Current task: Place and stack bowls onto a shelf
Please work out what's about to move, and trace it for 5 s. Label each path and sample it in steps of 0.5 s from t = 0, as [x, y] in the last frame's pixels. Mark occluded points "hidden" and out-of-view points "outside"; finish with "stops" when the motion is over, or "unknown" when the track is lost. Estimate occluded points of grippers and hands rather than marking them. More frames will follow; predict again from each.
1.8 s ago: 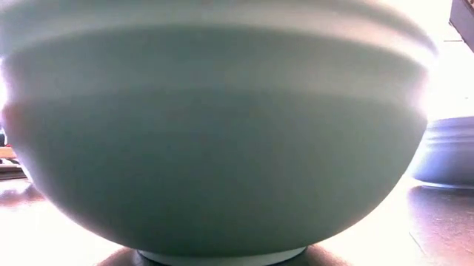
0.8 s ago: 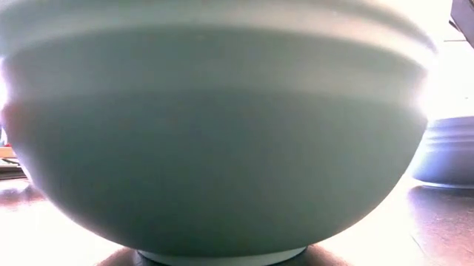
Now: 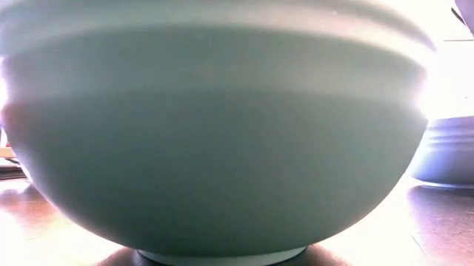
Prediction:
blue bowl: [455, 151] [455, 151] [455, 151] [455, 151] [455, 151] [455, 151] [455, 151] [455, 151] [445, 79] [438, 35] hidden

